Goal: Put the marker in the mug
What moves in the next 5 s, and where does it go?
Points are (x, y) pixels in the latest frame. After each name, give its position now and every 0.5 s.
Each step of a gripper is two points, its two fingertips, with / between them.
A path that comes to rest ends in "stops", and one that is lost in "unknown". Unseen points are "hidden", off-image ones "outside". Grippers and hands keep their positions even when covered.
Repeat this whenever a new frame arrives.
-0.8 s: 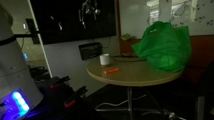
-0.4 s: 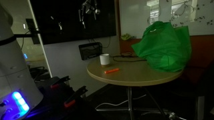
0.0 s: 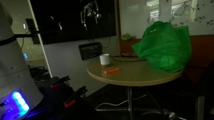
orange marker: (112, 71) (112, 71) (112, 71) (112, 71) (112, 71) (112, 71) (112, 70) (111, 65) (110, 56) (110, 55) (110, 52)
gripper: (99, 25)/(89, 31) (106, 44)/(97, 44) (112, 60)/(104, 58) (113, 68)/(107, 66) (115, 70)/(109, 68) (116, 72)/(112, 70) (115, 71)/(113, 70) (116, 64)/(114, 64) (112, 55)/(110, 55) (111, 56)/(109, 56) (112, 51)/(110, 51)

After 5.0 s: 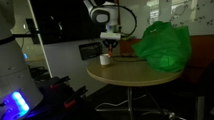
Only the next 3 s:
orange marker: (110, 52) (107, 51) (106, 54) (105, 56) (105, 58) stops
gripper: (112, 51)/(110, 51) (109, 48)/(107, 48) (108, 49)/(106, 49) (106, 51)/(104, 51) (106, 54)/(102, 54) (107, 55)/(99, 54) (107, 52)/(98, 50)

